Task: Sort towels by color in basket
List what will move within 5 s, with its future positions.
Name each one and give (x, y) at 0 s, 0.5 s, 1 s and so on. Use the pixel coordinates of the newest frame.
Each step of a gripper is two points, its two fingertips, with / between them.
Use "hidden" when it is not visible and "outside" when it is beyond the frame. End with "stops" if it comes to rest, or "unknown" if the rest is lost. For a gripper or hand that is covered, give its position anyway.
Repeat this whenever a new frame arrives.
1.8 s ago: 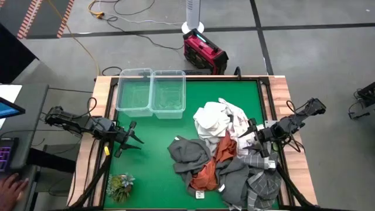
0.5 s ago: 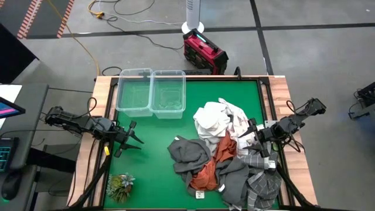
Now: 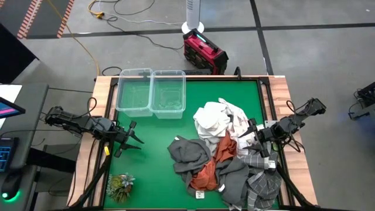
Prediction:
robot's left gripper: (143, 145)/(141, 149) (143, 145)/(141, 149) (143, 145)/(141, 149) (143, 145)/(141, 149) (143, 143)/(141, 148) (144, 138)/(142, 142) (145, 136)/(143, 141) (143, 118)/(144, 123) (153, 118)/(153, 123) (163, 115)/(164, 121) (168, 108)/(169, 114)
robot's right gripper: (243, 149)/(239, 138) (243, 149)/(239, 138) (243, 149)/(239, 138) (243, 149)/(239, 138) (246, 146)/(241, 136) (248, 145)/(242, 134) (247, 142)/(241, 132) (231, 130)/(231, 121) (212, 124)/(215, 114) (207, 125)/(210, 115) (210, 131)/(212, 120)

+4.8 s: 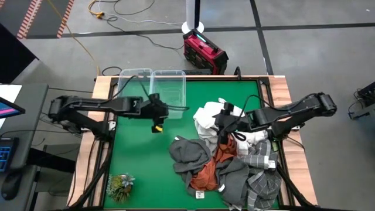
plain white towel: (212, 119) (212, 119) (212, 119) (212, 119) (212, 119) (211, 119) (209, 117) (200, 112) (184, 95) (168, 79) (166, 88)
robot's left gripper: (167, 110)/(167, 117) (173, 108)/(173, 112) (176, 110)/(176, 112) (178, 109)/(178, 110) (178, 105)/(179, 110) (178, 103)/(178, 110) (171, 114)/(171, 122) (161, 105)/(162, 113) (149, 101)/(151, 109) (145, 101)/(147, 109) (141, 101)/(143, 109)
robot's right gripper: (210, 128)/(212, 117) (211, 133)/(212, 122) (211, 133)/(213, 122) (211, 133)/(213, 122) (211, 133)/(213, 122) (208, 131)/(210, 121) (206, 124)/(206, 124) (192, 120)/(192, 119) (175, 84)/(175, 83) (171, 69)/(172, 68) (169, 75)/(169, 74)

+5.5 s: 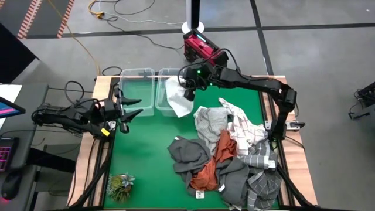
white towel with red checks: (241, 128) (241, 128) (241, 128) (241, 128) (241, 128) (241, 129) (241, 129) (235, 126) (219, 117) (202, 108) (195, 80)
robot's left gripper: (142, 101)/(143, 109) (144, 101)/(146, 109) (148, 105)/(149, 113) stops
robot's right gripper: (180, 86)/(181, 84) (187, 89)/(189, 79) (212, 116)/(214, 107) (234, 125)/(240, 118) (233, 129)/(237, 125) (228, 127)/(229, 126) (233, 137)/(238, 130) (235, 136)/(235, 136) (211, 127)/(211, 127) (195, 89)/(195, 88) (214, 42)/(215, 40)

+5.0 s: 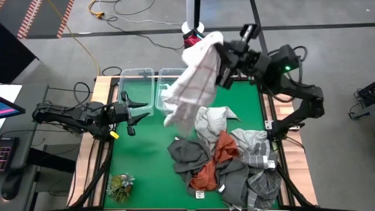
white towel with red checks: (195, 80) (195, 52) (187, 53) (179, 54) (174, 59) (176, 84) (180, 90) stops
robot's left gripper: (148, 105)/(150, 112) (148, 105)/(150, 112) (148, 103)/(150, 111) (149, 99)/(151, 106) (149, 98)/(151, 106) (146, 98)/(148, 105) stops
robot's right gripper: (214, 42)/(215, 40) (212, 2)/(213, 1) outside outside (176, 6)/(176, 5) (164, 57)/(164, 56) (183, 81)/(183, 81) (178, 95)/(178, 94) (176, 98)/(176, 97) (175, 100)/(175, 93) (170, 79)/(172, 69)

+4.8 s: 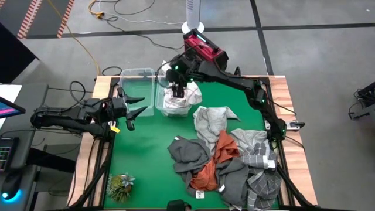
robot's right gripper: (170, 88)/(171, 77) (166, 73)/(169, 64) (172, 72)/(172, 72) (171, 85)/(171, 85) (174, 98)/(174, 97) (187, 93)/(187, 84) (198, 95)/(198, 88) (196, 95)/(196, 95) (176, 91)/(176, 91) (173, 96)/(173, 95) (174, 98)/(174, 91)

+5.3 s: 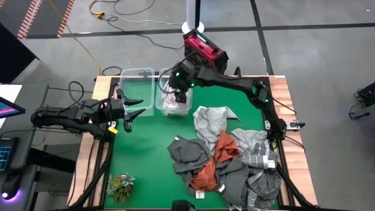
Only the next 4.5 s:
robot's left gripper: (144, 101)/(146, 109) (144, 101)/(145, 108) (150, 101)/(153, 109) (162, 90)/(165, 96) (167, 91)/(170, 97) (170, 92)/(172, 99) (166, 90)/(169, 96) (158, 88)/(161, 94) (155, 90)/(159, 96) (155, 90)/(158, 97)
robot's right gripper: (173, 93)/(174, 84) (179, 80)/(182, 69) (167, 87)/(170, 77) (165, 83)/(168, 73) (164, 84)/(166, 78) (164, 80)/(165, 78) (179, 97)/(180, 88) (178, 95)/(180, 87) (175, 90)/(176, 82) (173, 104)/(174, 98)

